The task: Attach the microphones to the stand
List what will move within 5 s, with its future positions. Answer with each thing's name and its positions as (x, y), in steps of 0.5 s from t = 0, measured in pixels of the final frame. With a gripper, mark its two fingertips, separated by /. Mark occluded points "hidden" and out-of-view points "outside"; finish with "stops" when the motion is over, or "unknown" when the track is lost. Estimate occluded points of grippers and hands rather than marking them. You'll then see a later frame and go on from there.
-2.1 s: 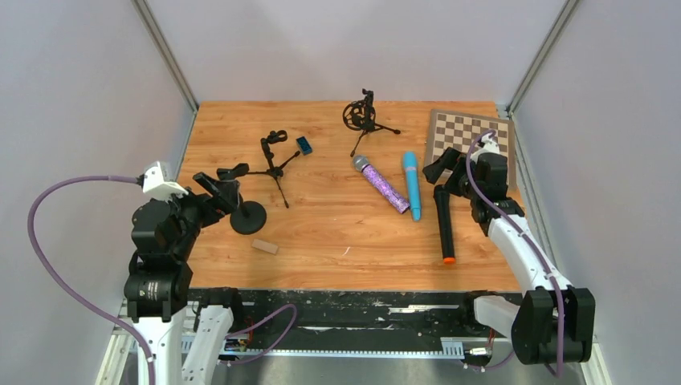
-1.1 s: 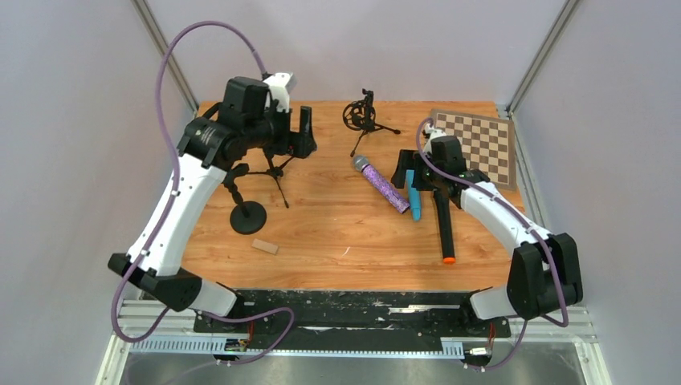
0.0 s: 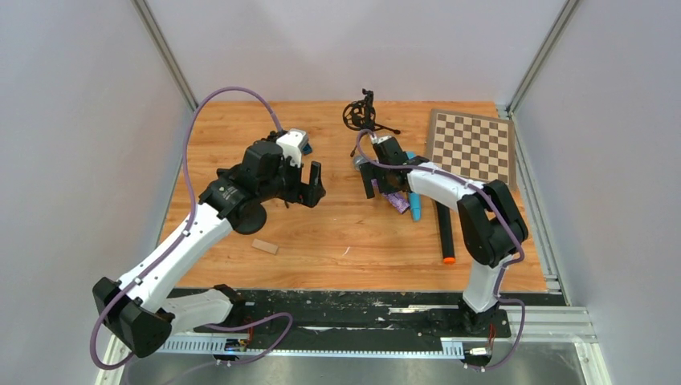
robot's left gripper: (296, 181)/(324, 191) (310, 151)/(339, 161) (304, 167)/(332, 178) (297, 159)/(327, 170) (296, 160)/(326, 171) (299, 162)/(328, 173) stops
robot's right gripper: (371, 193)/(399, 185) (367, 202)/(394, 195) (370, 201)/(398, 195) (367, 189)/(395, 184) (375, 173)/(405, 171) (417, 185)/(446, 193) (431, 197)/(460, 205) (433, 206)/(451, 211) (432, 198)/(446, 202) (429, 201)/(454, 209) (433, 206)/(447, 210)

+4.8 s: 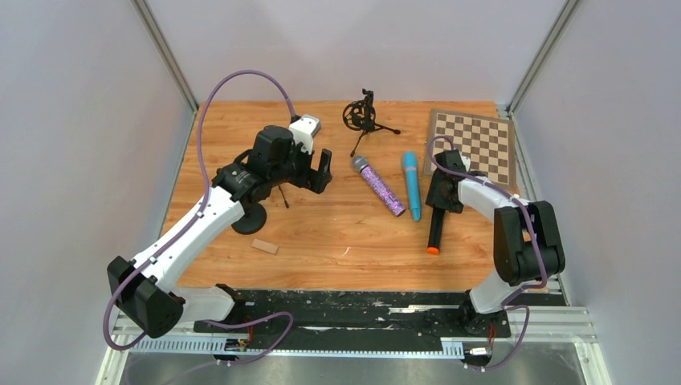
black microphone with orange end: (438, 217) (438, 215) (437, 211) (439, 179) (417, 175) (412, 184) (410, 188) stops
robot's left gripper: (303, 165)/(331, 177) (303, 165)/(331, 177) (304, 165)/(331, 178) (303, 164)/(331, 177) (297, 162)/(326, 176) (272, 151)/(305, 163) (235, 152)/(269, 162) (230, 156)/(262, 168) (232, 165)/(257, 175) (239, 171)/(246, 174) (247, 178)/(252, 180)
robot's right gripper: (433, 205)/(449, 209) (434, 207)/(444, 210) (433, 202)/(443, 205) (432, 167)/(443, 170) (406, 166)/(414, 162) (400, 177)/(407, 172) (398, 181)/(405, 177) stops

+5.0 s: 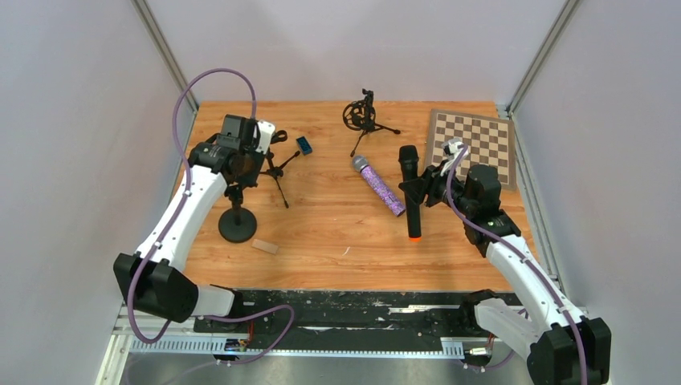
black microphone with orange end: (411, 192) (411, 194) (415, 196) (417, 197) (417, 197) (414, 196) (410, 190) (406, 181) (403, 172) stops
black round-base microphone stand: (237, 210) (280, 208) (316, 206) (336, 208) stops
robot's left gripper: (249, 178)/(254, 180) (283, 169)/(288, 172) (331, 174)/(334, 178) (355, 184)/(358, 188) (355, 171)/(371, 198) (327, 145)/(349, 172) (327, 150)/(343, 175) (329, 172)/(342, 198) (328, 164)/(340, 195) (332, 167)/(341, 199) (334, 170)/(342, 201)
robot's right gripper: (400, 184)/(408, 181) (399, 185)/(408, 182) (404, 187)/(413, 185) (406, 187)/(415, 185) (406, 187)/(415, 185) (403, 187)/(411, 184) (400, 181)/(408, 177) (394, 178)/(401, 173) (394, 167)/(400, 160) stops

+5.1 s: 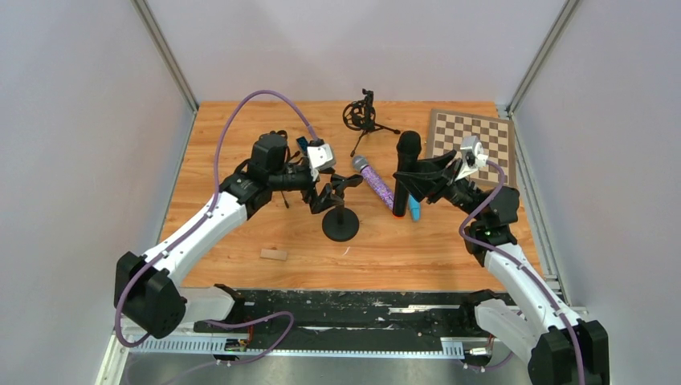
robot's left gripper: (334, 172)/(343, 201) (334, 169)/(345, 195) (336, 170)/(348, 194) (340, 176)/(346, 190) (340, 177)/(346, 193) (335, 170)/(344, 200) (336, 169)/(342, 199) (337, 172)/(343, 197) (340, 184)/(340, 185) stops

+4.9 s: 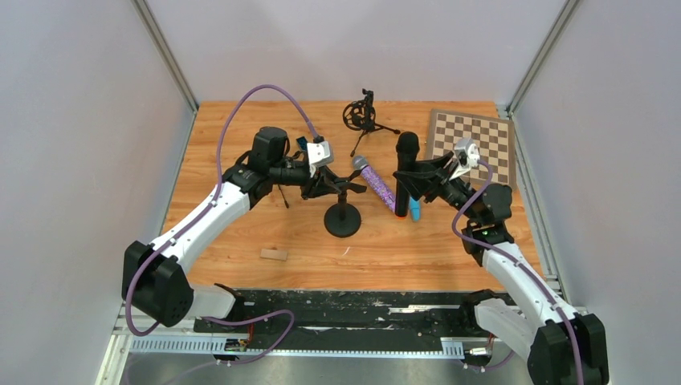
black microphone with orange end: (404, 173) (399, 167) (393, 161) (381, 161) (375, 161) (368, 159) (363, 157) (370, 156) (363, 159) stops
robot's right gripper: (395, 171)/(402, 163) (389, 159)/(396, 151) (386, 158)/(392, 147) (371, 163)/(375, 152) (365, 163)/(369, 152) (359, 162)/(363, 150) (354, 158)/(359, 148) (361, 153)/(368, 145) (354, 157)/(362, 149) stops

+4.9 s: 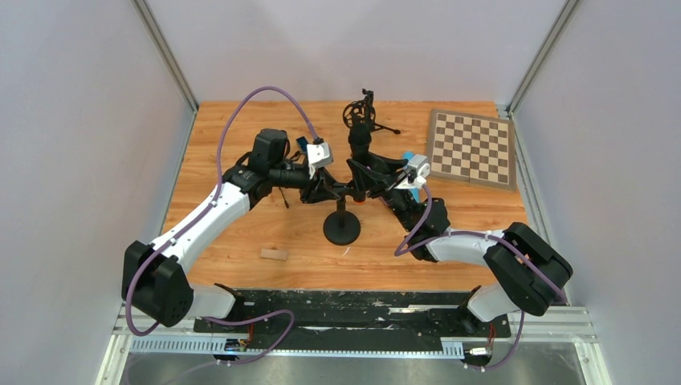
black microphone with orange end: (360, 162) (358, 162) (356, 161) (352, 163) (345, 167) (341, 170) (335, 174) (330, 178) (323, 178) stops
black round-base microphone stand: (343, 214) (342, 215) (340, 217) (335, 220) (326, 226) (319, 225) (308, 221) stops
robot's left gripper: (339, 187)/(340, 197) (336, 187)/(338, 197) (334, 188)/(336, 198) (334, 188)/(336, 198) (332, 179)/(338, 202) (329, 176)/(337, 203) (310, 163)/(325, 194) (276, 138)/(301, 163) (268, 137)/(295, 159) stops
robot's right gripper: (348, 158)/(357, 151) (348, 158)/(356, 151) (344, 157)/(352, 151) (344, 157)/(351, 151) (335, 164)/(342, 157) (331, 169)/(338, 161) (325, 175)/(332, 167) (320, 179)/(326, 170) (313, 179)/(319, 169) (308, 184)/(318, 168) (306, 193)/(323, 166)

